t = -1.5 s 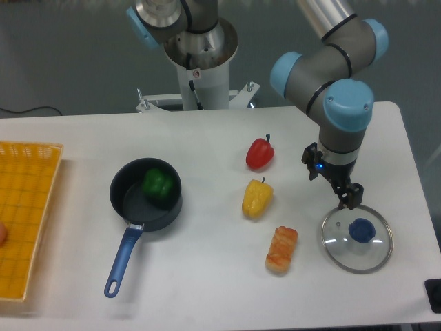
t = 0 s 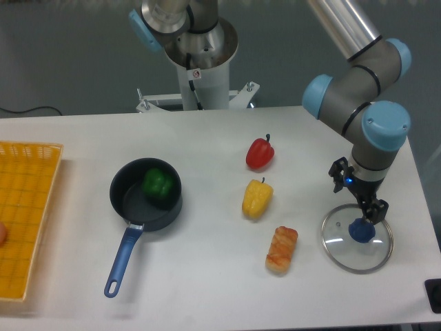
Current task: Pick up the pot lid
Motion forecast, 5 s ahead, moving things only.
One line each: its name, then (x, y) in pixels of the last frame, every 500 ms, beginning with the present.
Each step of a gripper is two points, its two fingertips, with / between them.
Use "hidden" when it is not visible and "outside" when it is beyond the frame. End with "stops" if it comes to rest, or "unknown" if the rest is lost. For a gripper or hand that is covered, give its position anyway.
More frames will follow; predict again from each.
glass pot lid with blue knob: (357, 239) (357, 239) (357, 239) (357, 239) (357, 239) (357, 238) (356, 237) (355, 235) (355, 234) (356, 233) (351, 225)
gripper: (364, 221)/(339, 192) (369, 230)/(346, 201) (374, 243)/(350, 213) (373, 244)/(350, 213) (370, 245)/(348, 214) (368, 245)/(347, 215) (365, 244)/(347, 217) (364, 243)/(348, 219) (362, 241)/(349, 221) (362, 240)/(349, 220) (357, 232)/(345, 213)

